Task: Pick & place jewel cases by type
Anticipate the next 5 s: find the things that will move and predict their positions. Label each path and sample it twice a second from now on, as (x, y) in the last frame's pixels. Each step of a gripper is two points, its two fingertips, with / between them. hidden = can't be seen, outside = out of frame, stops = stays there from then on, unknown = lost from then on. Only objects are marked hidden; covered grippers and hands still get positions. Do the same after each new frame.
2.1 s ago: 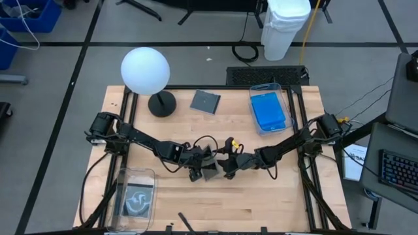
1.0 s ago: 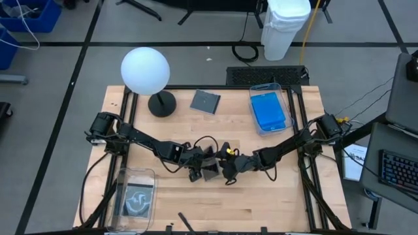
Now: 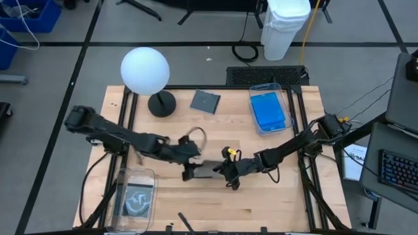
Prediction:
slim clear jewel case with black spine: (208, 170) (208, 185) (202, 192) (176, 200) (147, 206) (130, 185) (132, 193) (140, 193) stops
robot's left gripper: (201, 155)/(203, 165) (184, 144)/(186, 156) (179, 140)/(182, 152) (173, 131)/(176, 143) (165, 126)/(168, 138) (165, 126)/(169, 138) (165, 126)/(169, 138) (164, 121)/(169, 133) (166, 127)/(169, 139) (182, 127)/(186, 137) (192, 101)/(197, 108)
robot's right gripper: (213, 171)/(213, 170) (213, 181)/(213, 181) (210, 188)/(210, 188) (183, 198)/(183, 198) (151, 206)/(151, 206) (142, 183)/(142, 182) (143, 189)/(143, 187) (144, 190)/(141, 181) (159, 195)/(156, 188) (198, 181)/(196, 175) (226, 157)/(227, 152)

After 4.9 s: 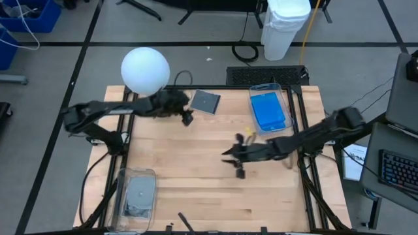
robot's left gripper: (189, 104)/(194, 111) (204, 103)/(209, 109) (202, 103)/(208, 109) (198, 115)/(204, 120) (201, 126)/(206, 131) (210, 127)/(212, 131) (216, 115)/(217, 115) (222, 105)/(222, 105) (216, 95)/(216, 95) (216, 98)/(216, 98) (204, 105)/(204, 105)
robot's right gripper: (221, 160)/(221, 155) (237, 153)/(237, 147) (237, 153)/(237, 148) (237, 153)/(237, 148) (237, 154)/(237, 148) (237, 155)/(237, 149) (239, 158)/(239, 152) (244, 165)/(242, 159) stops

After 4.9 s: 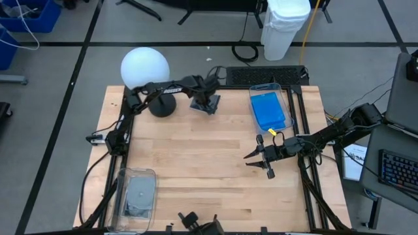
slim dark grey jewel case: (205, 102) (203, 105) (203, 111) (202, 113) (202, 114) (201, 118) (206, 137) (212, 152) (214, 155) stops
robot's left gripper: (205, 103)/(205, 103) (200, 110)/(200, 111) (203, 132)/(203, 132) (205, 133)/(205, 133) (201, 110)/(201, 110) (190, 123)/(190, 123) (199, 147)/(199, 147) (220, 171)/(220, 171) (226, 166)/(226, 166) (209, 147)/(209, 147) (201, 138)/(201, 138)
robot's right gripper: (245, 164)/(243, 158) (245, 164)/(243, 158) (245, 164)/(243, 158) (245, 164)/(243, 158) (245, 164)/(243, 158) (245, 164)/(243, 158) (245, 164)/(243, 158) (245, 163)/(243, 158) (234, 157)/(233, 154) (223, 154)/(223, 151) (215, 152)/(215, 149)

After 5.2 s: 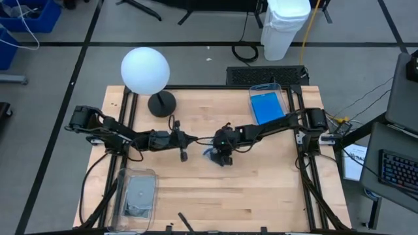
slim dark grey jewel case: (218, 155) (218, 158) (219, 157) (216, 161) stops
robot's left gripper: (199, 138)/(199, 138) (196, 139)/(196, 139) (195, 142)/(196, 142) (194, 143)/(194, 143) (193, 144)/(193, 144) (192, 162)/(192, 162) (192, 159)/(193, 166) (198, 158)/(199, 165) stops
robot's right gripper: (220, 150)/(220, 148) (215, 148)/(215, 145) (236, 144)/(236, 141) (237, 160)/(237, 157) (228, 181)/(228, 178) (238, 178)/(238, 175) (240, 174)/(240, 171) (243, 173)/(242, 168) (249, 177)/(246, 168) (240, 161)/(239, 151) (229, 160)/(227, 151)

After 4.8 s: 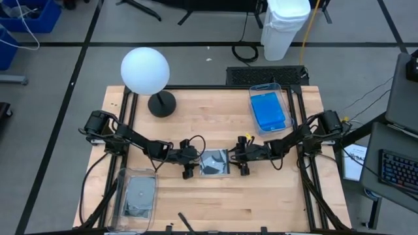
slim dark grey jewel case: (214, 162) (215, 162) (216, 162) (216, 162) (214, 162) (213, 161) (211, 162) (205, 164) stops
robot's right gripper: (231, 161)/(230, 151) (227, 160)/(226, 151) (226, 161)/(224, 152) (235, 170)/(234, 160) (227, 168)/(227, 158) (225, 166)/(224, 156) (226, 166)/(224, 156) (219, 168)/(218, 157) (221, 164)/(221, 153) (217, 160)/(215, 150) (207, 163)/(205, 154)

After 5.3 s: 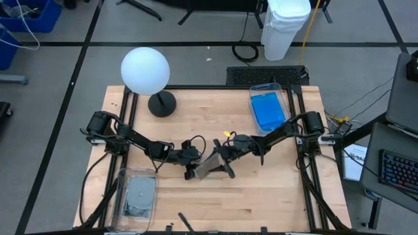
slim dark grey jewel case: (208, 166) (217, 180) (205, 183) (193, 186) (153, 194) (148, 188) (152, 200) (155, 178) (181, 160) (193, 145) (204, 121)
robot's left gripper: (198, 159)/(199, 167) (199, 159)/(199, 167) (201, 151)/(201, 159) (164, 127)/(165, 137) (149, 122)/(150, 131) (150, 123)/(150, 132) (150, 123)/(150, 132) (156, 132)/(157, 141) (163, 136)/(164, 146) (165, 135)/(166, 144) (172, 133)/(174, 143)
robot's right gripper: (207, 171)/(204, 162) (213, 185)/(212, 184) (214, 191)/(213, 191) (196, 191)/(196, 190) (155, 202)/(154, 201) (148, 194)/(148, 194) (153, 208)/(153, 207) (149, 190)/(149, 189) (180, 164)/(179, 163) (189, 145)/(188, 145) (200, 120)/(200, 119)

